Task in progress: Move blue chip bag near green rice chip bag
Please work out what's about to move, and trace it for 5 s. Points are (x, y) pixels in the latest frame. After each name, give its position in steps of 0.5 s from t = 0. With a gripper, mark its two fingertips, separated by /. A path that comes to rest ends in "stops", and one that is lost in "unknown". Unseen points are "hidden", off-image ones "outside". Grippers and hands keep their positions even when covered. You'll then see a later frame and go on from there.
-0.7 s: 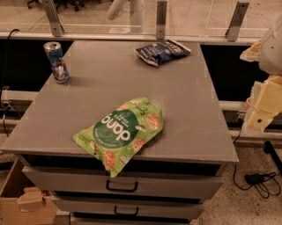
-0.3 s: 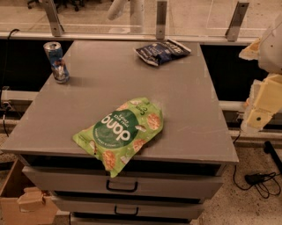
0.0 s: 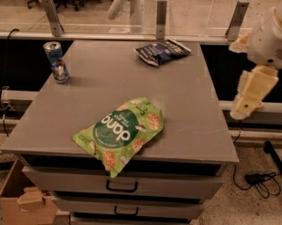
blue chip bag: (163, 52) (163, 52) (163, 52) (163, 52) (163, 52) (163, 52) (163, 52) (163, 52) (161, 51) (158, 46) (156, 37)
robot gripper with yellow fingers: (236, 117)/(230, 48) (206, 90)/(203, 32) (192, 77)/(191, 24) (185, 71)/(188, 19) (174, 68)/(183, 23) (161, 67)/(176, 32) (151, 65)/(170, 36) (145, 63)/(165, 40) (146, 61)/(159, 44) (150, 54)/(155, 45) (155, 41)/(157, 34)

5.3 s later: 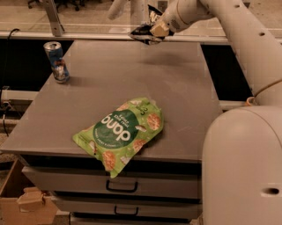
blue chip bag: (152, 28) (151, 30) (149, 36) (152, 46) (157, 62) (157, 76) (154, 84) (156, 83) (160, 79) stops
robot gripper with yellow fingers: (151, 32)/(153, 26) (151, 34)/(153, 28) (149, 40)/(150, 34) (151, 50)/(153, 43) (156, 65)/(158, 59) (157, 80)/(158, 73) (152, 89)/(154, 82) (150, 96)/(158, 72) (158, 94)/(171, 57) (178, 66)/(196, 30) (205, 33)/(226, 8)

